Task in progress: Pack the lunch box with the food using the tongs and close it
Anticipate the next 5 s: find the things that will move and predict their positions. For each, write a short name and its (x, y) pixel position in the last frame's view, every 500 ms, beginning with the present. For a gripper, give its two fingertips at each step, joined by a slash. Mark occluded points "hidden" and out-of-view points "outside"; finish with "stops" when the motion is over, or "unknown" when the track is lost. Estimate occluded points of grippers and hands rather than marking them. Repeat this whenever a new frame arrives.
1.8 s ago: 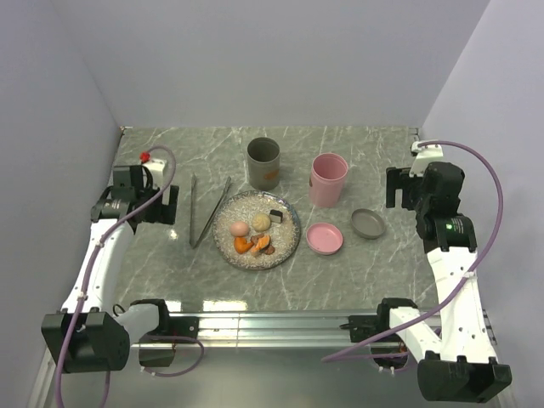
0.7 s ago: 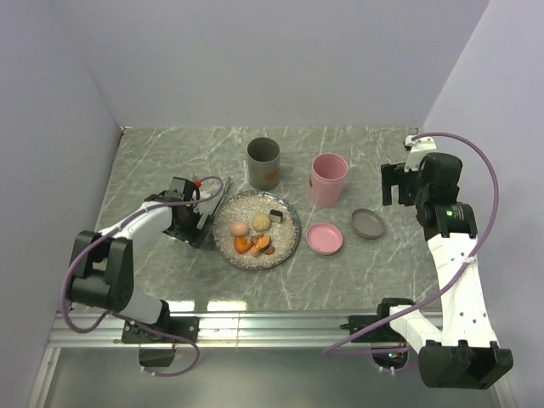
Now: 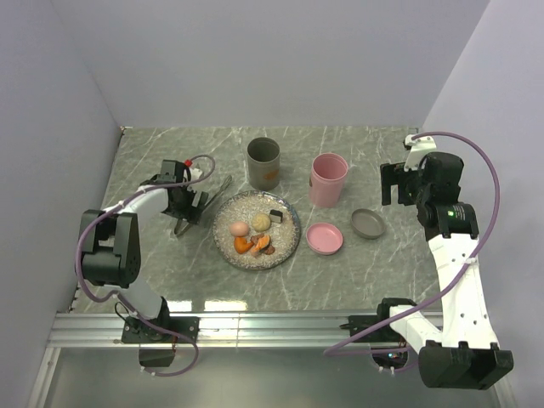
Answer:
robot's left gripper: (172, 213)/(196, 222) (166, 193)/(192, 200) (168, 213)/(191, 224) (172, 218)/(194, 229) (182, 202)/(203, 212) (187, 195)/(208, 205) (187, 197)/(208, 207) (187, 198)/(208, 208) (188, 200)/(205, 208) (180, 205)/(198, 212) (181, 197)/(200, 205)

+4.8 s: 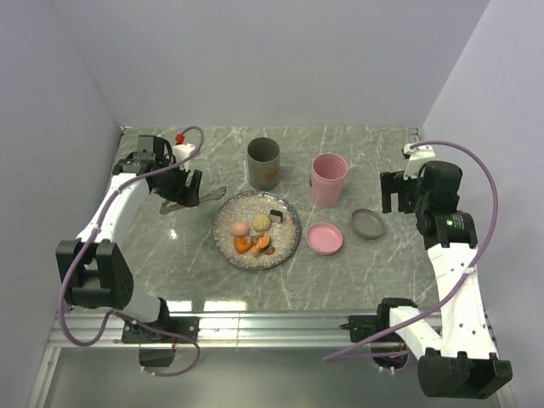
metal tongs: (195, 200) (202, 205) (211, 209) (215, 211) (212, 216) (213, 221) (213, 222) (213, 221) (218, 220) (228, 221) (224, 223)
robot's left gripper: (178, 195)/(198, 203) (187, 202)/(203, 212) (199, 208)/(212, 218) (206, 210)/(217, 219) (206, 215)/(216, 226) (208, 220)/(217, 231) (208, 221)/(217, 234) (207, 223)/(216, 235) (203, 218)/(214, 230) (211, 217)/(221, 230) (213, 219)/(223, 233)
robot's right gripper: (385, 195)/(419, 190) (374, 196)/(406, 188) (311, 189)/(331, 160) (240, 246)/(242, 208) (223, 235)/(222, 205) (225, 227)/(224, 211) (225, 226)/(224, 217) (228, 230)/(225, 208) (259, 214)/(266, 179) (328, 203)/(353, 177) (340, 211)/(367, 190)

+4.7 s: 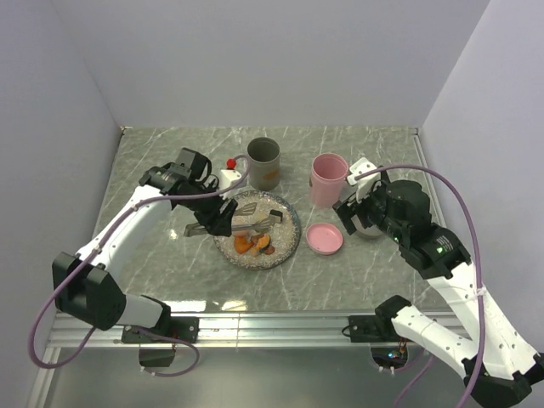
metal tongs: (233, 223) (216, 223) (209, 229) (208, 230) (230, 214) (267, 188) (299, 166) (305, 164) (288, 167) (233, 194) (226, 209)
brown egg: (240, 229) (240, 229) (240, 229) (239, 226) (260, 208) (297, 181) (328, 157) hidden hidden hidden hidden
robot's left gripper: (220, 220)/(230, 233) (202, 219)/(213, 233) (198, 229)/(206, 244) (202, 228)/(209, 240) (203, 222)/(209, 231) (241, 172)/(247, 180) (289, 168)/(295, 175) (290, 166)/(299, 175) (286, 164)/(297, 177) (225, 191)/(235, 206) (213, 219)/(223, 234)
robot's right gripper: (337, 208)/(364, 186) (339, 213)/(366, 192) (337, 214)/(363, 192) (337, 214)/(363, 192) (336, 214)/(361, 193) (342, 190)/(370, 181) (350, 183)/(374, 185) (353, 181)/(376, 182) stops

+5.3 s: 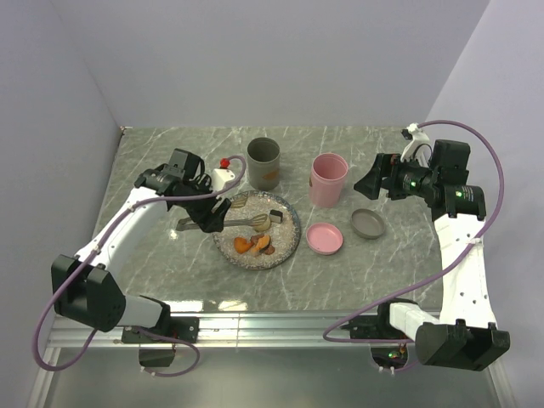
metal tongs: (224, 217) (229, 222) (233, 222) (230, 224) (238, 204) (268, 165) (296, 164) (299, 166) (279, 183) (248, 212) (249, 216)
cream steamed bun: (261, 222) (261, 222) (261, 222) (258, 219) (271, 197) (306, 154) (327, 162) (327, 180) stops
robot's left gripper: (212, 214)/(223, 229) (217, 220)/(227, 234) (221, 220)/(231, 232) (221, 224)/(229, 234) (224, 210)/(229, 216) (264, 167)/(269, 174) (287, 168)/(292, 174) (288, 161)/(298, 174) (265, 182)/(275, 195) (235, 212)/(247, 225) (233, 217)/(246, 230)
robot's right gripper: (355, 185)/(379, 183) (356, 185)/(380, 183) (356, 186)/(380, 183) (355, 187)/(379, 185) (355, 187)/(379, 185) (361, 177)/(387, 176) (370, 169)/(397, 172) stops

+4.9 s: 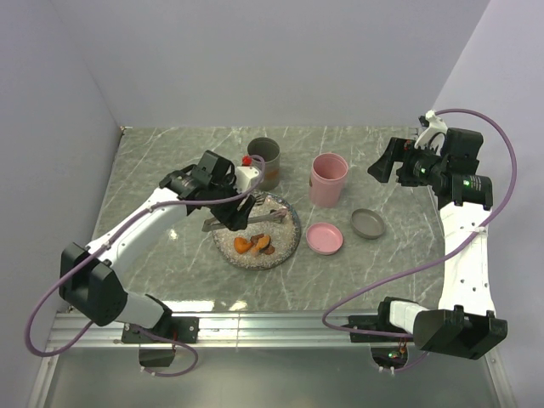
metal tongs: (248, 215) (250, 218) (251, 218) (251, 214) (258, 187) (284, 159) (297, 163) (303, 164) (254, 198) (227, 234) (218, 239)
black and white sushi roll: (276, 216) (276, 216) (276, 216) (277, 208) (289, 176) (315, 146) (324, 155) hidden hidden hidden hidden
robot's left gripper: (234, 214)/(246, 227) (237, 218)/(249, 230) (242, 219)/(252, 229) (244, 222)/(251, 228) (248, 199)/(254, 206) (280, 161)/(286, 168) (292, 169)/(298, 176) (294, 159)/(303, 170) (239, 190)/(249, 203) (221, 240)/(228, 251) (211, 245)/(215, 253)

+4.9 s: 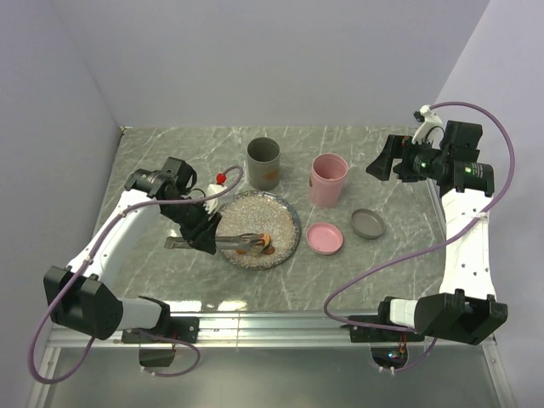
metal tongs: (216, 242) (223, 231) (230, 221) (230, 221) (230, 221) (231, 223) (232, 224) (230, 225) (230, 214) (237, 174) (240, 141)
orange shrimp: (261, 245) (261, 245) (261, 245) (261, 245) (261, 245) (261, 245) (261, 246) (261, 246) (263, 231) (270, 185) (272, 146)
robot's left gripper: (212, 244)/(216, 252) (216, 234)/(219, 243) (226, 220)/(228, 228) (227, 221)/(228, 228) (227, 221)/(228, 228) (228, 223)/(229, 230) (229, 225)/(229, 230) (228, 230)/(228, 234) (226, 225)/(227, 228) (236, 168)/(238, 172) (237, 141)/(241, 145)

